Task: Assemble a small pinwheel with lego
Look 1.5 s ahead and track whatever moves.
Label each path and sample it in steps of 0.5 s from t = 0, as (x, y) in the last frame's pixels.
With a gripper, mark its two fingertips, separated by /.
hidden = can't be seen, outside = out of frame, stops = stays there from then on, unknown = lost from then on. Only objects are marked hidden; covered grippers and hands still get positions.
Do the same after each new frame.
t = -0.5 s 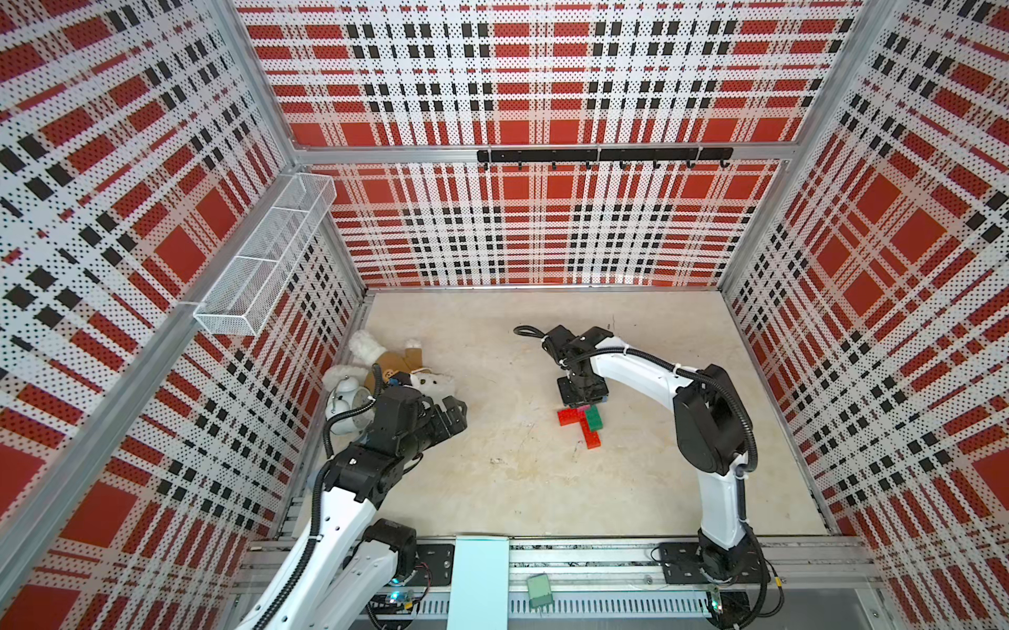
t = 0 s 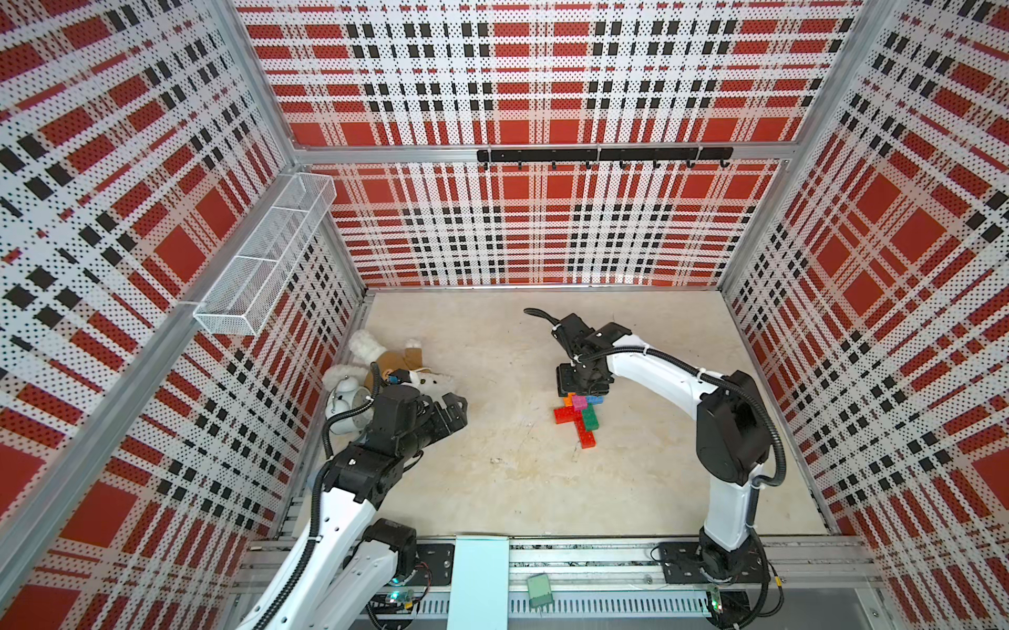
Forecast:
robot's left gripper: (429, 419)/(465, 401) (381, 397)/(421, 375) (391, 383)/(432, 375) (401, 368)/(441, 363)
robot's right gripper: (563, 392)/(588, 391) (635, 337)/(679, 342) (681, 379)/(723, 387) (669, 365)/(708, 371)

